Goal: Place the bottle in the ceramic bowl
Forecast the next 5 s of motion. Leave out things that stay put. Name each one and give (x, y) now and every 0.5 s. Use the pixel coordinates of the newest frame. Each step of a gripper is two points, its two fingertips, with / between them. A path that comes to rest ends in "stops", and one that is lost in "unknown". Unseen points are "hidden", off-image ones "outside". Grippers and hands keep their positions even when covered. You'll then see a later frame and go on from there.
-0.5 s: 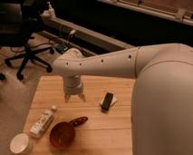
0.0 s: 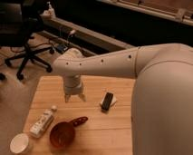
robot's right gripper: (68, 102)/(87, 100) (68, 102)/(87, 100) (68, 102)/(87, 100) (68, 102)/(87, 100) (68, 102)/(87, 100) (66, 100)/(85, 97) (49, 102)/(68, 95) (36, 107)/(55, 101) (37, 109)/(55, 105) stops

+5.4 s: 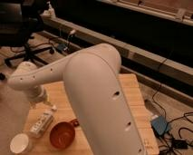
clear plastic bottle with white label: (43, 123) (43, 123) (43, 123) (38, 128) (40, 128) (41, 128) (41, 128) (42, 124) (45, 122) (53, 123) (59, 124)
robot's right gripper: (36, 108)/(55, 105) (36, 108)/(55, 107) (37, 115)/(55, 113) (38, 121)/(54, 120) (43, 120)/(52, 120) (43, 120)/(52, 120) (43, 120)/(52, 120) (45, 115)/(50, 114) (49, 112)/(54, 112) (57, 111)/(62, 111) (59, 112)/(70, 113)

